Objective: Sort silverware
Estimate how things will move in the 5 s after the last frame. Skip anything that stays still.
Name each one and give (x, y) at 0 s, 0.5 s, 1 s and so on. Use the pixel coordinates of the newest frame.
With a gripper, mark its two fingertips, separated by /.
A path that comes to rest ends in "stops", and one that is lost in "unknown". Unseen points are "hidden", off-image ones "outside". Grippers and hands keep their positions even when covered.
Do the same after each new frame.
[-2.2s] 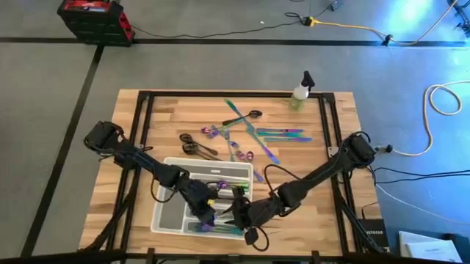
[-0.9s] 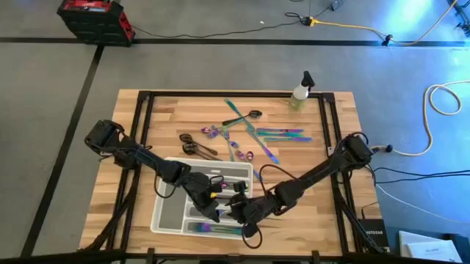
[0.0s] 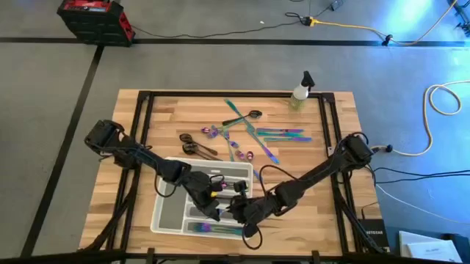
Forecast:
large iridescent fork: (227, 211) (227, 211) (226, 211) (225, 213) (226, 217) (223, 224) (215, 228) (210, 228) (208, 224) (207, 230) (210, 229)
left gripper: (218, 221)/(220, 220) (218, 221)/(220, 220) (218, 223)/(220, 221) (220, 220)/(222, 218) (221, 214)/(224, 212) (214, 204)/(217, 199) (196, 199)/(198, 192) (173, 214)/(174, 207) (162, 216)/(164, 210) (157, 213)/(161, 206) (157, 213)/(161, 205)
right gripper: (227, 212)/(225, 208) (227, 211)/(225, 209) (226, 210)/(225, 208) (227, 212)/(226, 210) (230, 216)/(230, 214) (228, 224)/(227, 221) (217, 230)/(216, 227) (203, 232)/(203, 229) (206, 224)/(206, 221) (206, 228)/(206, 225) (208, 229)/(208, 226)

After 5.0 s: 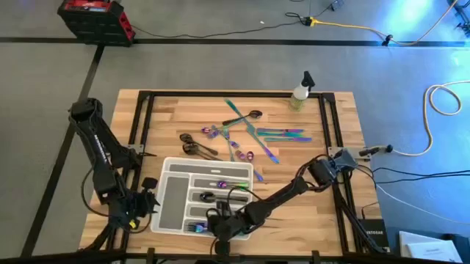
white cutlery tray: (204, 197) (204, 197) (204, 197) (204, 197) (205, 198) (211, 200) (217, 201) stops
large iridescent fork: (210, 229) (211, 229) (214, 229) (215, 230) (217, 230) (223, 232) (230, 232) stops
left gripper: (157, 213)/(161, 205) (157, 213)/(161, 205) (153, 207)/(156, 199) (151, 201)/(154, 194) (160, 199)/(163, 192) (164, 200)/(166, 194) (165, 204)/(167, 197) (153, 214)/(156, 207) (172, 204)/(175, 198) (191, 184)/(195, 179) (212, 148)/(214, 142)
right gripper: (208, 229)/(208, 226) (206, 232)/(206, 224) (204, 234)/(203, 226) (204, 232)/(204, 224) (219, 215)/(220, 209) (230, 206)/(232, 200) (233, 213)/(235, 207) (226, 220)/(228, 213) (220, 207)/(220, 198) (230, 187)/(230, 177) (265, 156)/(264, 148)

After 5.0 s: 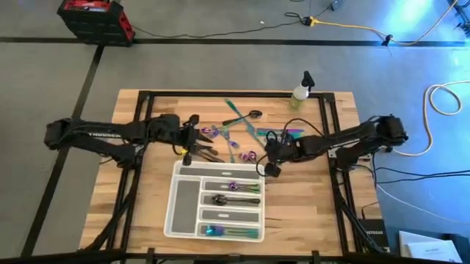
small iridescent fork: (256, 164) (256, 164) (256, 164) (256, 164) (258, 164) (260, 159) (247, 175) (235, 199) (233, 210) (236, 214) (235, 215)
left gripper: (212, 148)/(214, 142) (213, 149)/(214, 143) (213, 149)/(214, 143) (212, 149)/(214, 144) (209, 150)/(211, 143) (212, 148)/(214, 142) (216, 158)/(218, 153) (203, 165)/(202, 158) (203, 180)/(204, 174) (204, 191)/(206, 185) (204, 191)/(206, 185)
right gripper: (265, 156)/(264, 148) (265, 167)/(267, 158) (265, 172)/(267, 165) (265, 170)/(266, 168) (268, 169)/(269, 166) (271, 158)/(271, 155) (255, 175)/(255, 172) (245, 200)/(246, 198) (244, 209)/(244, 206) (243, 214)/(243, 212) (242, 215)/(242, 212)

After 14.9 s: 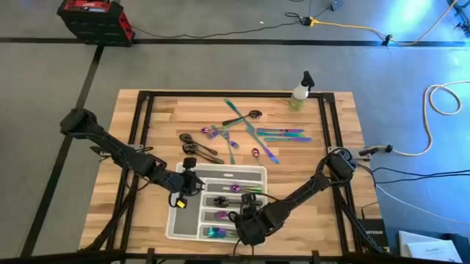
large iridescent fork: (232, 234) (234, 233) (235, 231) (236, 230) (236, 230) (238, 228) stops
right gripper: (234, 219)/(234, 216) (232, 218)/(232, 214) (230, 217)/(230, 213) (228, 216)/(228, 211) (228, 215)/(228, 208) (229, 214)/(229, 208) (229, 192)/(229, 185) (227, 155)/(226, 147) (220, 129)/(220, 122) (218, 132)/(217, 124) (217, 134)/(216, 126)

